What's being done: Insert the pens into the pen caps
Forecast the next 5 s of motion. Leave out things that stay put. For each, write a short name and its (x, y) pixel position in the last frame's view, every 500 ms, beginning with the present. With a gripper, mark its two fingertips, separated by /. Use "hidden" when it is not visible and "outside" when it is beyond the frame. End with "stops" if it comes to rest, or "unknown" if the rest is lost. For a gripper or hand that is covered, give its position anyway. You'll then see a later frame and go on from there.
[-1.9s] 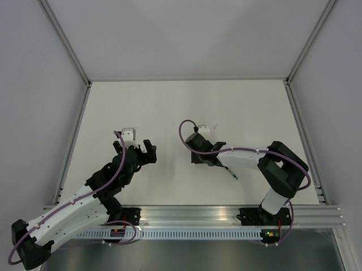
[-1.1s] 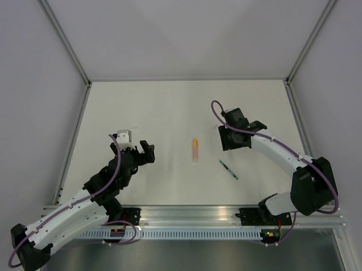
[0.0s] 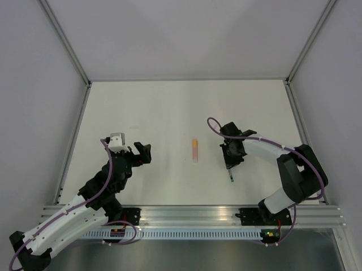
green pen: (230, 169) (219, 160) (206, 154) (199, 157) (192, 158) (187, 156) (189, 156) (203, 151) (211, 151) (211, 154) (210, 155)
robot's left gripper: (130, 146)/(149, 144) (158, 150)/(172, 152) (192, 141)/(200, 146) (198, 143)/(202, 146) (198, 145)/(198, 145) (190, 142)/(190, 142) (189, 141)/(189, 141) (171, 119)/(187, 121) (116, 118)/(129, 107) (130, 136)/(137, 124) (129, 131)/(134, 120)
robot's right gripper: (229, 167)/(229, 167) (216, 147)/(216, 147) (204, 151)/(204, 151) (198, 153)/(198, 153) (190, 157)/(192, 155) (183, 162)/(185, 157) (181, 162)/(181, 162) (200, 156)/(200, 156) (206, 156)/(206, 156) (206, 158)/(206, 158) (205, 159)/(205, 159)

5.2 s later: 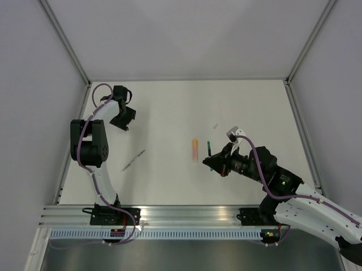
green pen: (210, 156) (210, 156) (210, 156) (210, 156) (210, 156) (209, 158) (208, 161) (199, 158) (187, 152) (180, 152) (178, 153)
clear pen cap: (134, 128) (134, 128) (134, 128) (134, 128) (134, 129) (134, 132) (134, 127) (151, 118) (171, 125) (173, 128) (172, 128)
robot's left gripper: (128, 130)/(133, 120) (134, 130)/(140, 122) (133, 132)/(139, 125) (132, 133)/(136, 128) (130, 134)/(133, 130) (132, 131)/(132, 131) (133, 136)/(133, 136) (152, 116)/(152, 116) (173, 121)/(173, 121) (174, 128)/(174, 128) (173, 128)/(173, 128)
robot's right gripper: (204, 160)/(204, 160) (204, 160)/(204, 160) (204, 160)/(204, 160) (204, 160)/(204, 160) (204, 160)/(204, 160) (204, 161)/(204, 161) (202, 167)/(202, 167) (194, 163)/(194, 163) (182, 156)/(182, 156) (173, 158)/(173, 158) (172, 158)/(172, 158)

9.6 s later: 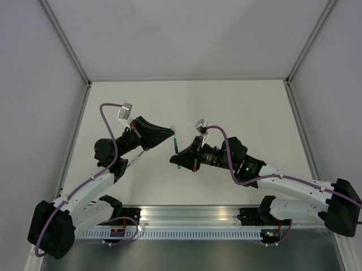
green pen: (177, 153) (178, 154) (178, 154) (177, 151) (180, 155) (180, 157) (179, 157) (177, 156) (177, 154) (180, 154) (195, 153)
clear pen cap: (173, 132) (173, 134) (174, 136) (174, 134) (176, 138) (176, 140) (174, 141) (173, 139) (173, 136) hidden (155, 152)
robot's left gripper: (174, 131)/(174, 131) (173, 133)/(173, 133) (174, 136)/(174, 136) (175, 137)/(174, 144) (174, 127)/(173, 137) (176, 124)/(176, 131) (177, 130)/(177, 132) (177, 141)/(177, 141) (173, 139)/(174, 149) (173, 131)/(174, 142) (168, 124)/(175, 128)
robot's right gripper: (171, 158)/(171, 158) (172, 159)/(172, 159) (172, 159)/(172, 159) (171, 157)/(171, 157) (175, 161)/(175, 161) (174, 163)/(174, 163) (173, 163)/(173, 163) (172, 162)/(172, 162) (171, 159)/(171, 159) (173, 160)/(173, 160) (190, 158)/(190, 158)

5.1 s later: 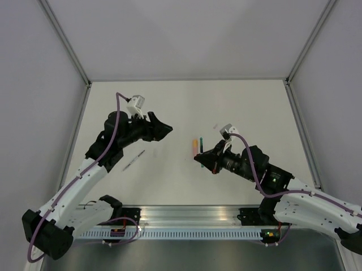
green pen: (202, 152) (208, 153) (210, 154) (210, 154) (211, 155) (209, 155) (203, 157) (194, 159) (186, 158) (185, 155) (182, 154)
clear pen cap: (155, 152) (155, 152) (155, 152) (155, 152) (155, 153) (160, 148) (170, 137) (179, 126) (178, 127) (178, 132) (177, 135)
robot's left gripper: (161, 126)/(172, 128) (151, 145)/(162, 144) (152, 154)/(161, 153) (154, 152)/(160, 152) (155, 152)/(160, 153) (158, 152)/(158, 152) (164, 148)/(164, 148) (179, 121)/(179, 121) (177, 121)/(177, 121) (177, 125)/(177, 125) (176, 127)/(176, 127)
robot's right gripper: (196, 156)/(196, 156) (203, 156)/(203, 156) (204, 158)/(204, 158) (204, 158)/(204, 158) (205, 158)/(205, 158) (204, 158)/(204, 158) (201, 159)/(201, 159) (188, 164)/(188, 164) (181, 163)/(181, 163) (179, 160)/(179, 160) (177, 158)/(177, 158)

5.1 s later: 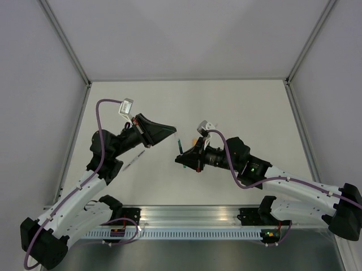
robot's left gripper: (175, 128)/(175, 128) (175, 129)/(175, 129) (175, 129)/(175, 129) (176, 129)/(176, 129) (176, 128)/(176, 128) (177, 129)/(177, 129) (177, 127)/(177, 127) (177, 127)/(177, 127) (179, 131)/(179, 131) (178, 133)/(178, 133) (180, 135)/(180, 142)

